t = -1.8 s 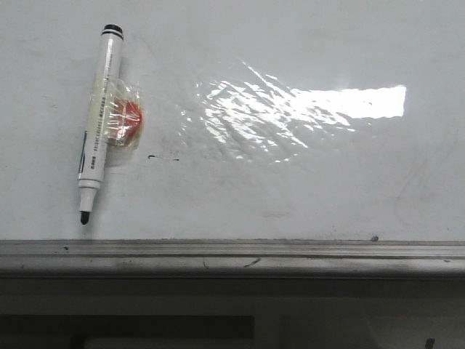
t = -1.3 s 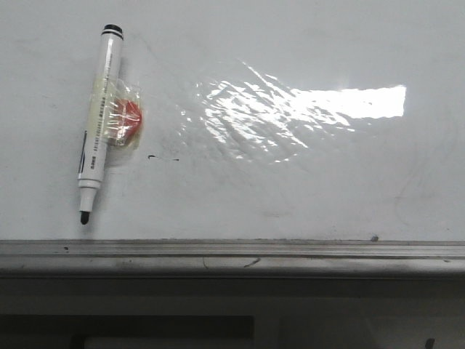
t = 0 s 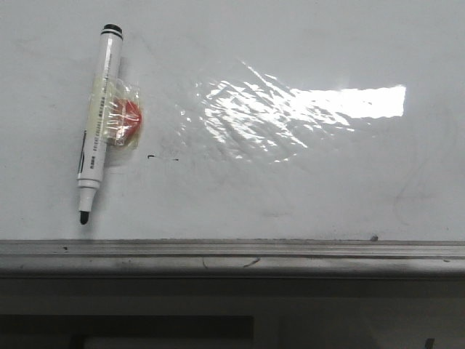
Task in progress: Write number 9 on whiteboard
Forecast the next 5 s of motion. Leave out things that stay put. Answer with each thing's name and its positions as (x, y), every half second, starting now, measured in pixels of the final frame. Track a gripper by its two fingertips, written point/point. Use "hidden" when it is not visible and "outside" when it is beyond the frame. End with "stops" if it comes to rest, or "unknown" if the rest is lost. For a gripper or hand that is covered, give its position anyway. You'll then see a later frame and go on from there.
white marker with taped red magnet: (102, 121) (102, 121) (102, 121) (108, 115) (113, 109) (167, 112) (209, 114) (208, 110) (209, 110) (211, 106) (200, 29)
left gripper: outside outside outside outside (118, 164)/(109, 149) (137, 200)/(129, 160) (151, 227)/(146, 168) (153, 222)/(147, 164) (155, 223)/(148, 165) (159, 220)/(151, 164) (205, 131)/(171, 91)
right gripper: outside outside outside outside outside outside (370, 25)/(403, 22) (151, 58)/(222, 55) (93, 80)/(181, 75) (128, 74)/(187, 71) outside

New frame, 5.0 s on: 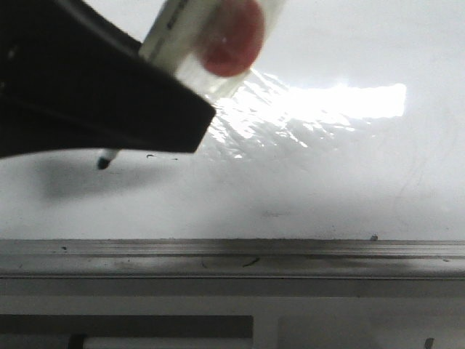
white marker with taped red magnet: (200, 29) (310, 13) hidden hidden (356, 13) (339, 15) (356, 31) (377, 57) (400, 116) (369, 116) (318, 59)
right gripper: outside outside outside outside outside outside (343, 6)/(360, 1) (348, 28)/(369, 23) (359, 88)/(384, 82) outside outside

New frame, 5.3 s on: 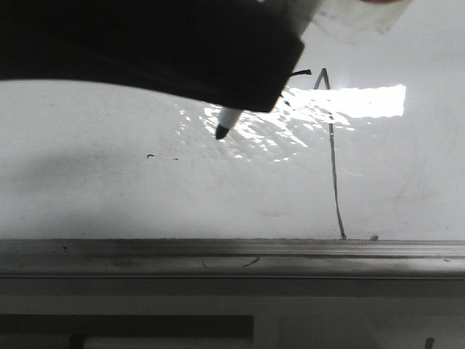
white marker with taped red magnet: (287, 25) (271, 33) (240, 80) (200, 100) (161, 84) (182, 71) (186, 98) (187, 97) stops
left gripper: (287, 79)/(251, 44) (292, 122)/(245, 70) (257, 193)/(215, 135) (214, 189)/(180, 153) (184, 122)/(154, 122) (203, 108)/(173, 111) (217, 102)/(171, 109) outside outside outside outside

